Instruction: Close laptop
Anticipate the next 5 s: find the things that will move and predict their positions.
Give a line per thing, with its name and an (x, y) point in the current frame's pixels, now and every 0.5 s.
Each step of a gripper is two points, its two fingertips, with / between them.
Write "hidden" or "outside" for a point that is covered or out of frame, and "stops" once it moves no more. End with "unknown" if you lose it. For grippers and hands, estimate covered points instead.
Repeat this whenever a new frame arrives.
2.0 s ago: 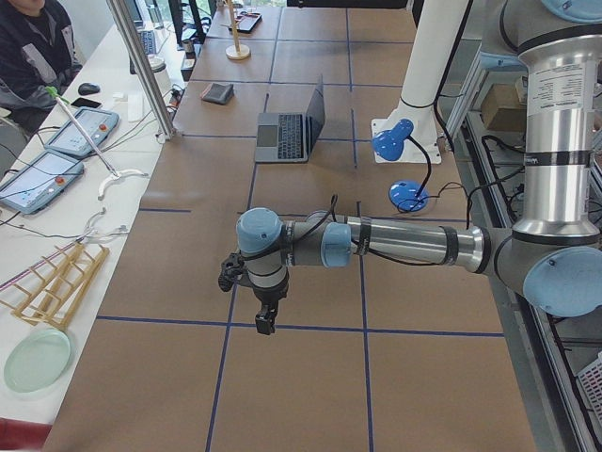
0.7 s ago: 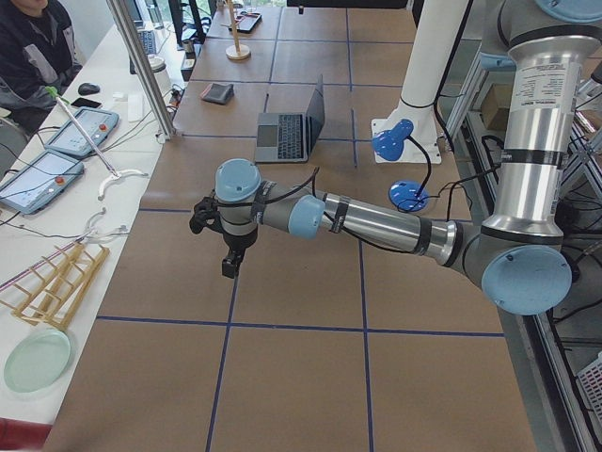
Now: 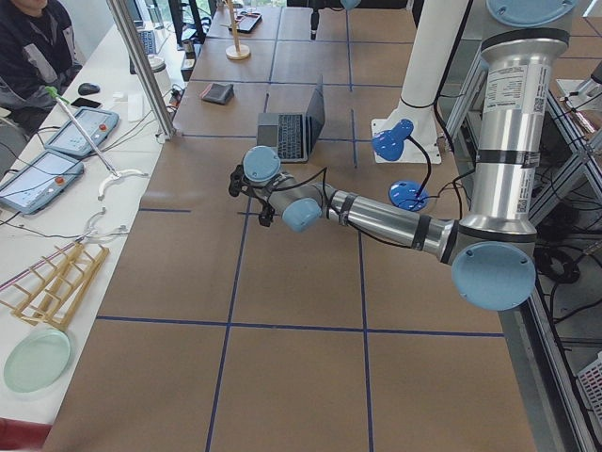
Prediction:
left gripper: (263, 226)/(267, 224) (285, 198)/(288, 196) (301, 176)/(304, 174) (315, 159)/(317, 157) (323, 146)/(325, 144) (321, 145)/(323, 143) (317, 143)/(318, 141) (310, 140)/(312, 138) (301, 137)/(303, 135) (290, 137)/(292, 135) (278, 141)/(280, 139)
right gripper: (313, 40)/(314, 38) (326, 52)/(327, 50) (334, 62)/(335, 60) (340, 69)/(341, 67) (341, 76)/(342, 74) (332, 80)/(333, 78) (324, 81)/(325, 79) (315, 80)/(316, 78) (307, 78)/(308, 76) (297, 80)/(298, 78) (283, 84)/(284, 82)

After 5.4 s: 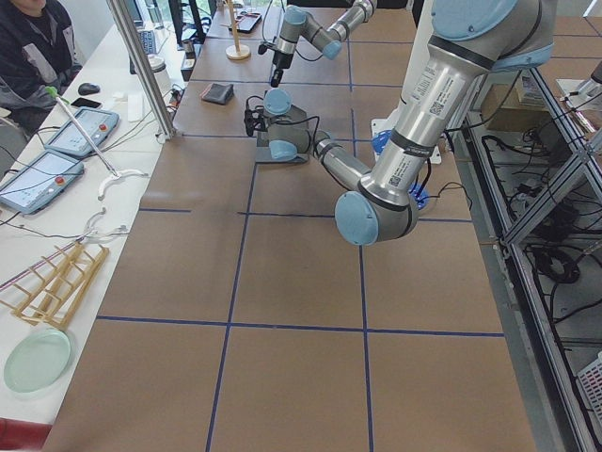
left gripper: (269, 143)/(271, 141) (265, 151)/(267, 149) (261, 159)/(264, 157) (247, 186)/(251, 184) (221, 237)/(228, 235) (196, 288)/(205, 286) (230, 318)/(239, 315) (241, 325)/(249, 323) (244, 327)/(251, 324) stops
right gripper: (273, 88)/(275, 86) (267, 93)/(269, 91) (262, 98)/(264, 96) (263, 85)/(265, 83) (273, 51)/(274, 49) (282, 17)/(283, 15) (288, 12)/(289, 10) stops

